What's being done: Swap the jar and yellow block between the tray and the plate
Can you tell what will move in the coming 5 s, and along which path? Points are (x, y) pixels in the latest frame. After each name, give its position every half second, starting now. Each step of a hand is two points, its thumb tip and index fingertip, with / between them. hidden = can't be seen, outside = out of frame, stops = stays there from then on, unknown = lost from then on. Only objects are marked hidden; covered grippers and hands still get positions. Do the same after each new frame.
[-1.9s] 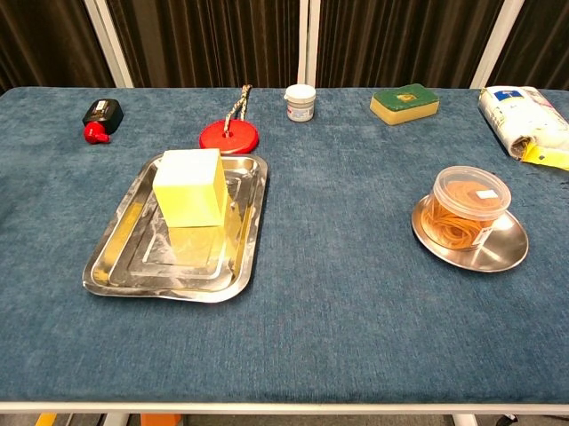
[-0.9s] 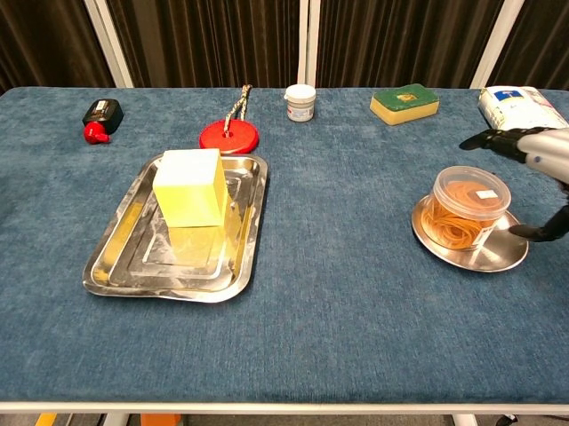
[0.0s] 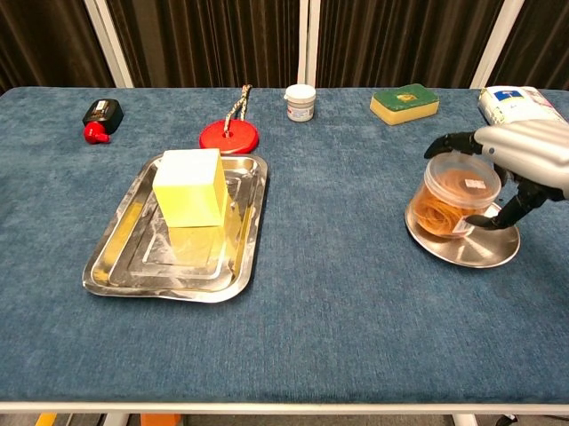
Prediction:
clear jar of orange rubber bands: (456, 194) (399, 154) (336, 148) (304, 166) (309, 170) stops
yellow block: (191, 188) (191, 188) (191, 188) (191, 188) (191, 188) (191, 188) (191, 188) (191, 189) (199, 189) (254, 187) (343, 222)
left robot hand: outside outside outside outside outside outside (121, 200)/(158, 100) (169, 212)/(207, 122) (192, 208)/(227, 121) (247, 209)/(287, 115) (337, 248)/(379, 146)
right robot hand: (466, 219)/(425, 155) (411, 179)/(366, 114) (345, 170)/(304, 114) (318, 184)/(274, 126) (365, 167)/(331, 82) (493, 98)/(533, 4) outside outside outside outside outside

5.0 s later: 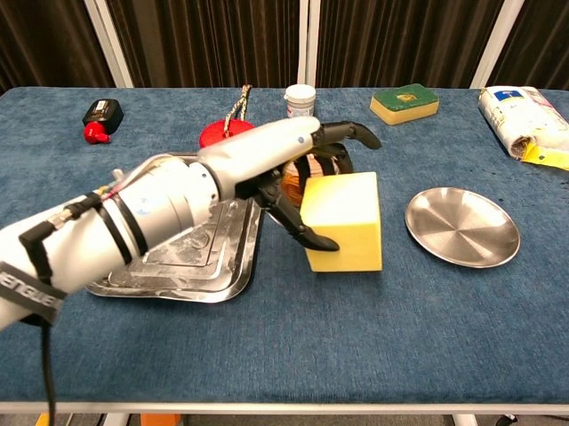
clear jar of orange rubber bands: (309, 170) (309, 170) (309, 170) (309, 170) (309, 170) (309, 167) (311, 162) (197, 114) (179, 165) (188, 184) (188, 184)
yellow block: (343, 222) (354, 240) (364, 248) stops
left robot hand: (337, 248)/(379, 146) (341, 263)/(386, 163) (307, 232)/(354, 132) (270, 173)/(312, 80) (295, 177)/(332, 97) (313, 192)/(348, 123) (318, 181)/(341, 127) (206, 136)/(227, 74) (188, 185)/(211, 130) (178, 186)/(208, 94) outside

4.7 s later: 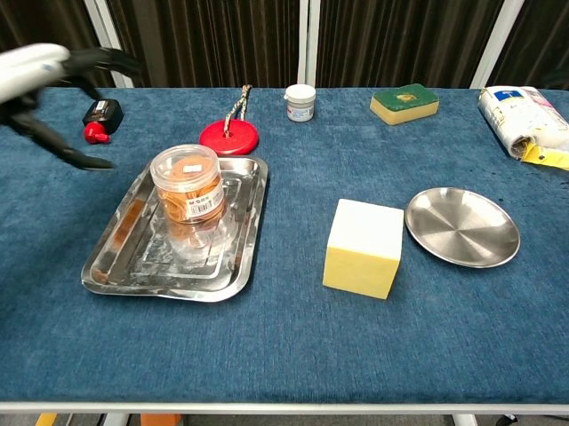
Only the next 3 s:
yellow block: (364, 248) (364, 248) (364, 248) (394, 227) (476, 188) (476, 206) (471, 213)
right robot hand: outside (471, 287)/(401, 158) (392, 287)/(336, 175) (400, 257)/(354, 149) (478, 216)/(445, 109) (490, 228)/(454, 125) (515, 229)/(474, 112)

